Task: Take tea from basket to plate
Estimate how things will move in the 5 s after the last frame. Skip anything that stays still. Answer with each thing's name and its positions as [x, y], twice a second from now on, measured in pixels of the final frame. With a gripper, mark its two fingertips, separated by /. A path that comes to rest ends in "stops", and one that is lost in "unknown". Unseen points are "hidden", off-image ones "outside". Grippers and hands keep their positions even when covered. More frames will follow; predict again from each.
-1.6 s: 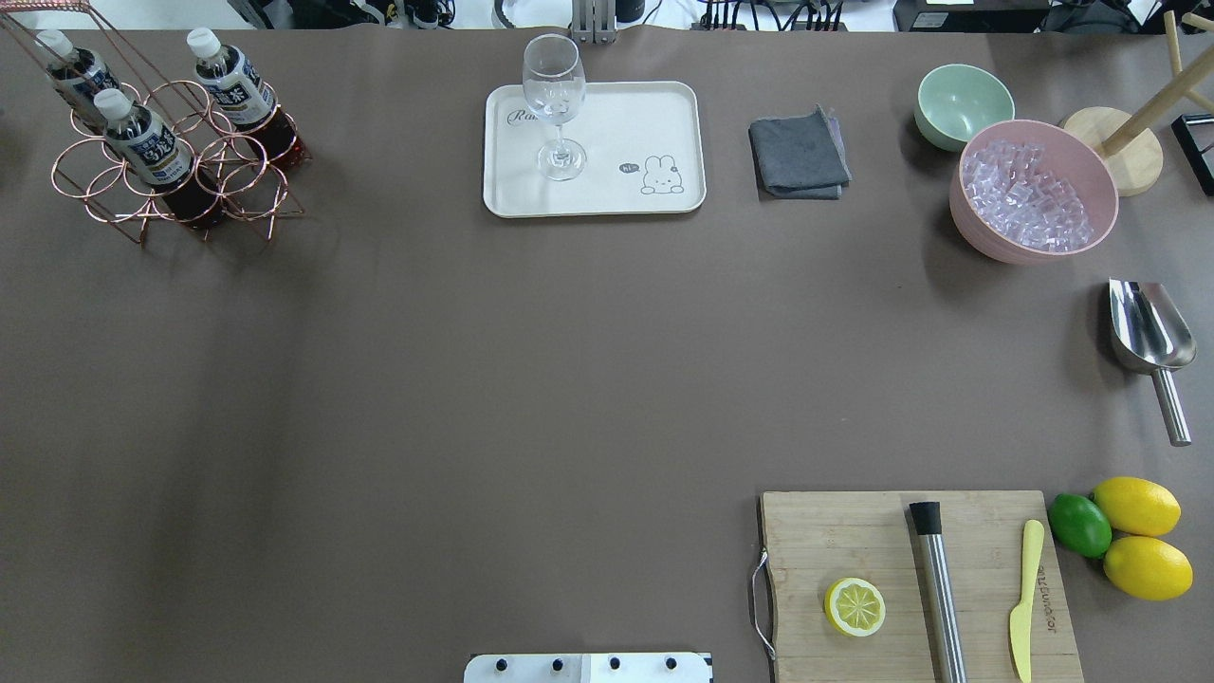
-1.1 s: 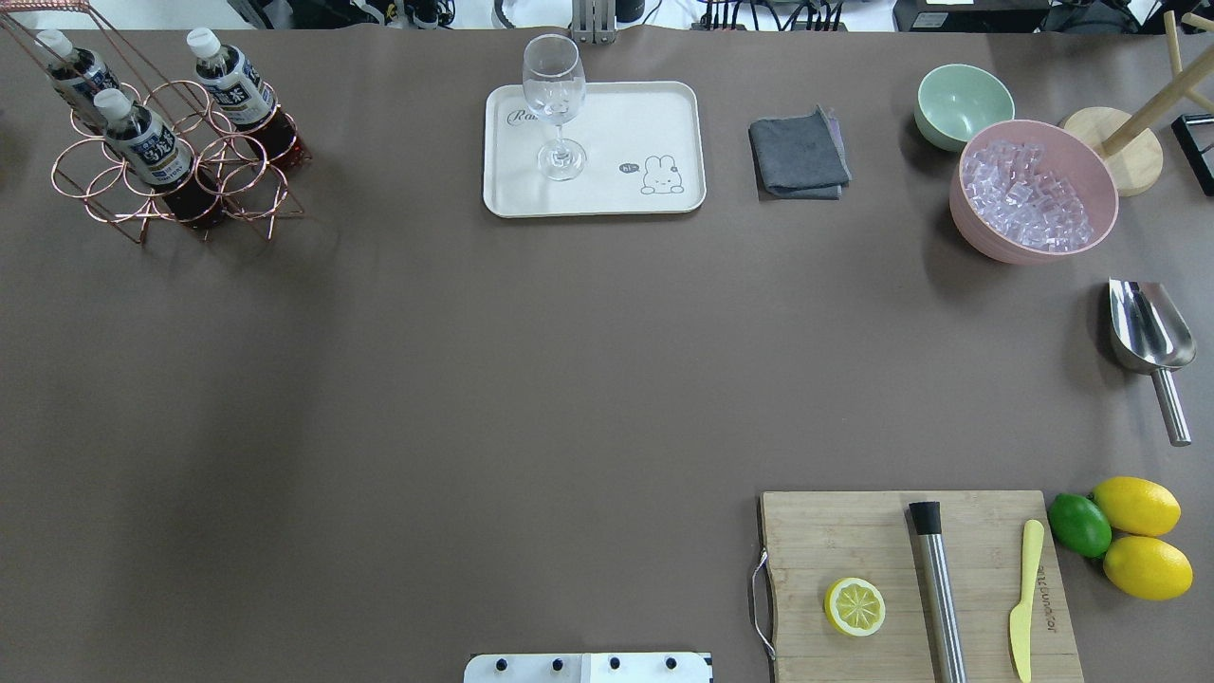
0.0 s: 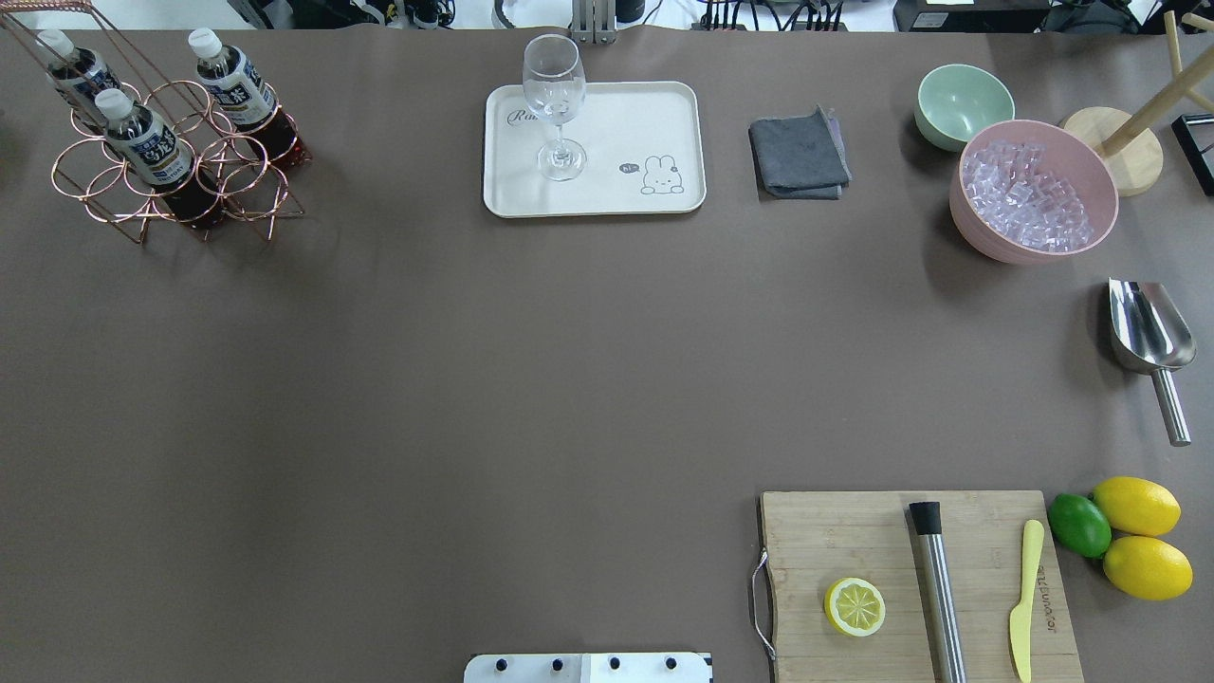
copper wire basket: [167, 152] [167, 152] [167, 152] [167, 152] [167, 152] [160, 158] [130, 176] [138, 191] [167, 212] [254, 254] [341, 296]
tea bottle with white cap: [249, 102] [249, 102] [249, 102] [249, 102] [248, 102] [241, 106] [220, 121] [237, 129] [270, 146] [351, 190] [431, 233]
tea bottle with white cap: [161, 161] [161, 161] [161, 161] [161, 161] [161, 162] [153, 166] [124, 182] [130, 196] [159, 219] [249, 267] [339, 314]
tea bottle with white cap: [99, 101] [99, 101] [99, 101] [99, 101] [99, 101] [91, 107] [55, 134] [54, 140] [77, 156] [168, 201] [259, 246]
robot's left gripper: outside outside outside outside/[19, 48] [64, 13]/[51, 74] [59, 38]/[55, 57] [17, 6]/[14, 23] outside [39, 15]/[37, 37] [148, 100]/[145, 122] [247, 177]/[243, 198]

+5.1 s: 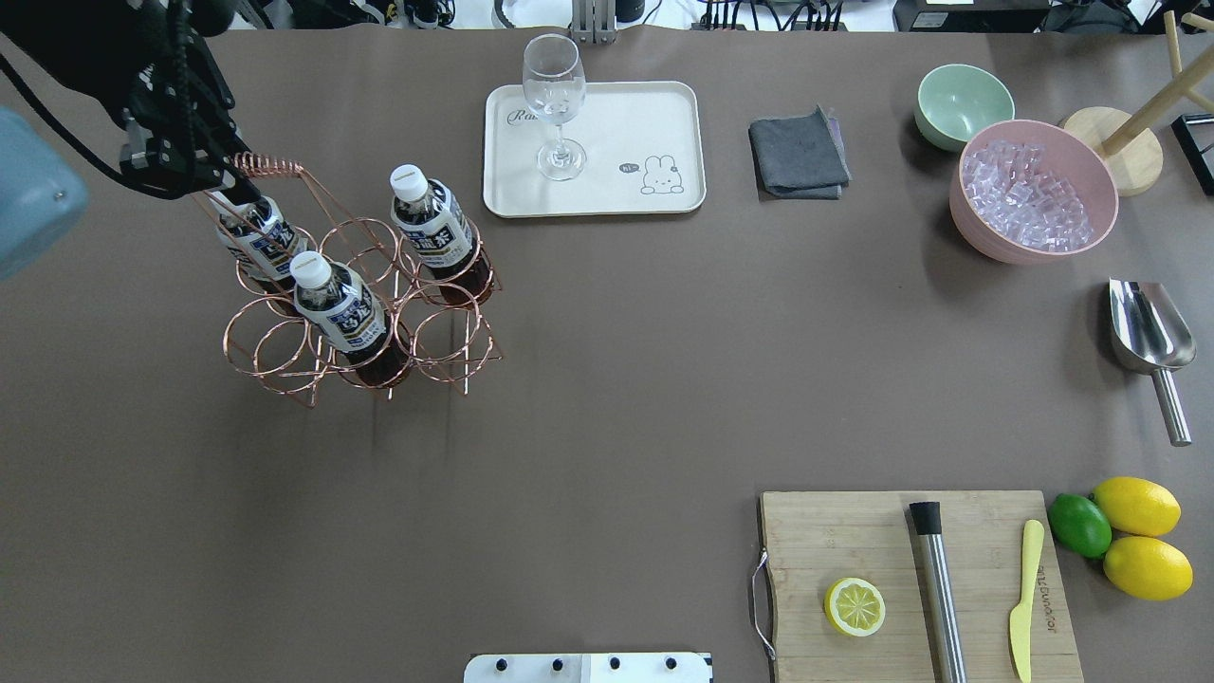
copper wire basket: [353, 302] [400, 347] [463, 351] [488, 378] [498, 385] stops
tea bottle with white cap: [442, 239] [492, 287] [546, 294] [571, 323] [576, 329] [577, 328] [577, 328] [577, 328] [578, 328] [587, 320] [617, 283]
tea bottle with white cap: [351, 321] [401, 369] [465, 380] [488, 404] [498, 411] stops
tea bottle with white cap: [271, 252] [317, 298] [381, 313] [405, 336] [412, 349] stops
robot's left gripper: [260, 187]/[256, 207] [338, 224]/[335, 244] [403, 262]/[403, 282] [447, 277]/[447, 296] [462, 287]/[461, 307] stops
robot's right gripper: outside outside outside outside [1072, 290]/[1149, 314] [847, 261]/[930, 301] [640, 254]/[722, 298] [543, 248]/[619, 286] [528, 289]/[596, 320] [572, 294]/[600, 308] [629, 236]/[661, 255]

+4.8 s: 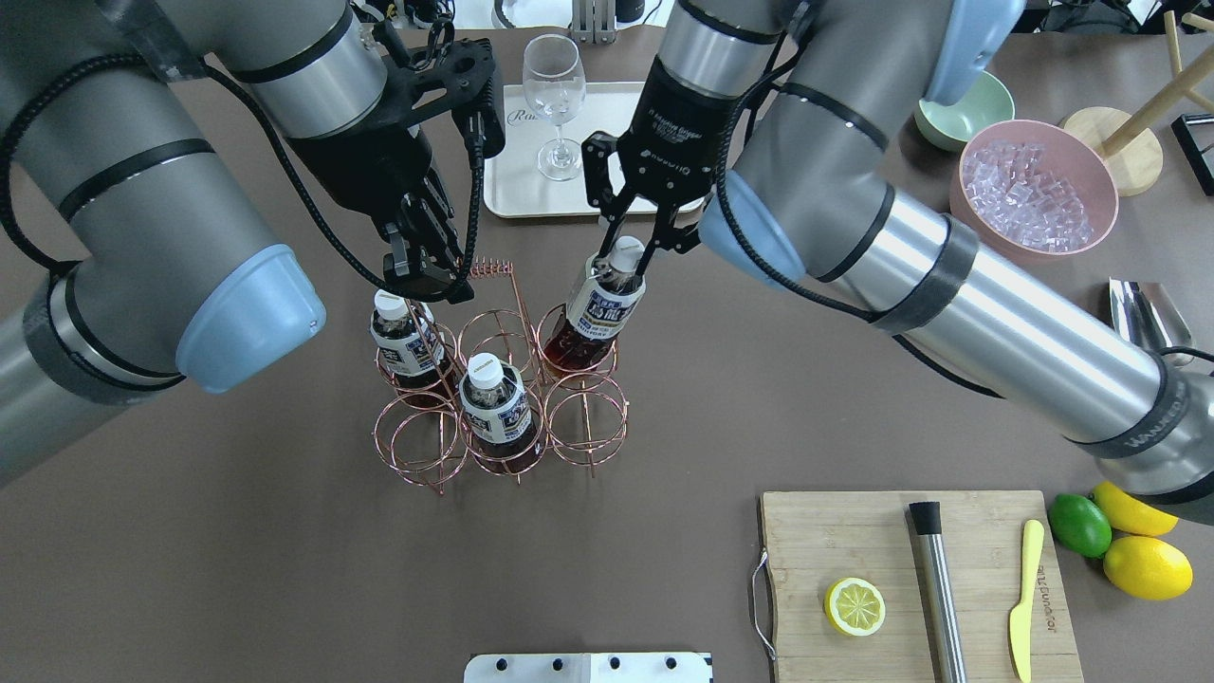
copper wire basket: [501, 385] [501, 385] [495, 335] [445, 274] [317, 303] [184, 280] [91, 239] [61, 178] [73, 175] [84, 172] [98, 152]
tea bottle with white cap: [598, 309] [647, 243] [653, 171] [645, 109] [648, 97] [645, 104] [643, 110] [643, 116] [638, 119] stops
tea bottle with white cap: [501, 412] [501, 412] [493, 364] [441, 306] [307, 329] [157, 304] [51, 263] [16, 204] [32, 194] [48, 183] [68, 161]
tea bottle with white cap: [413, 351] [413, 351] [405, 306] [349, 250] [252, 277] hidden hidden hidden hidden hidden [27, 99]
robot's left gripper: [464, 287]/[463, 306] [464, 286]/[463, 305] [441, 249]/[441, 268] [340, 177]/[341, 197] [179, 136]/[177, 156] outside outside outside outside outside outside
robot's right gripper: [608, 267]/[638, 283] [648, 202]/[682, 225] [644, 116]/[676, 134] [651, 70]/[679, 83] [647, 66]/[675, 73] [649, 78]/[676, 79] [644, 86]/[671, 82] [643, 92]/[670, 87] [626, 93]/[689, 81] [631, 86]/[708, 69] [735, 108]/[811, 87]

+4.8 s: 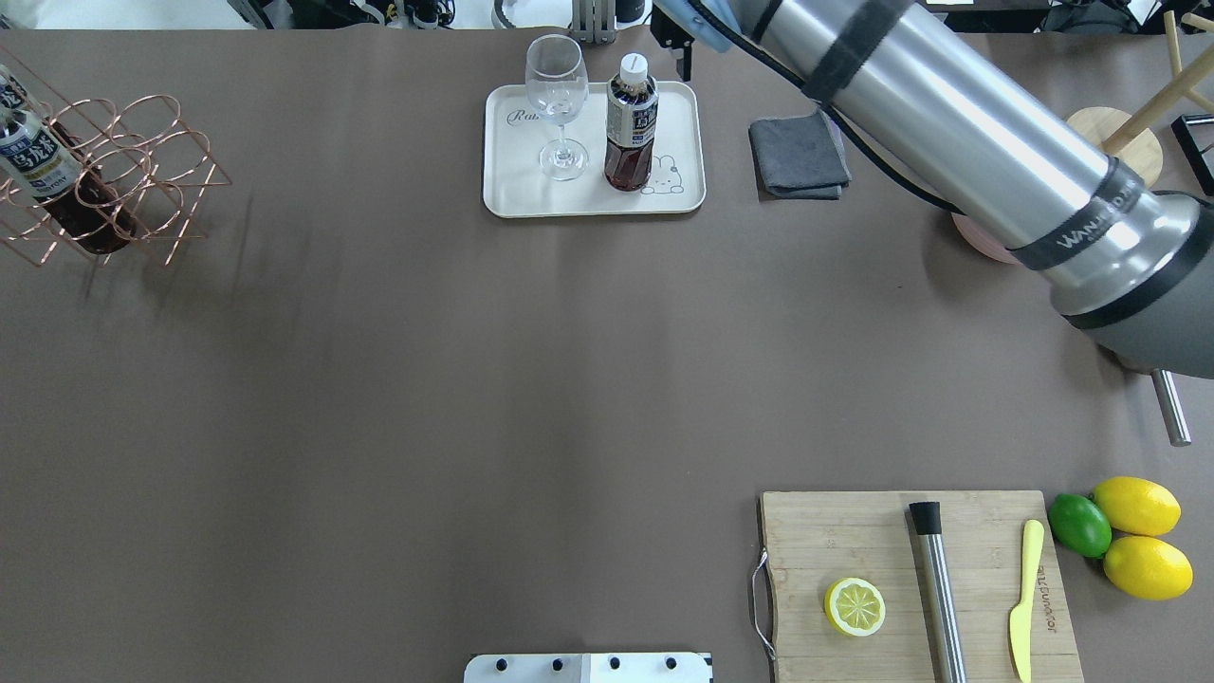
copper wire basket: [91, 171] [109, 124] [85, 143] [125, 108] [129, 104] [133, 108] [146, 115] stops
tea bottle with white cap: [57, 176] [84, 139] [59, 148] [99, 122] [101, 129] [101, 131] [122, 133] stops
tea bottle with white cap: [19, 114] [40, 76] [19, 91] [59, 63] [59, 72] [61, 74] [71, 69] stops
robot's right gripper: [686, 94]/[763, 74] [829, 142]/[903, 119] [1085, 236]/[1157, 212] outside outside outside outside outside stops

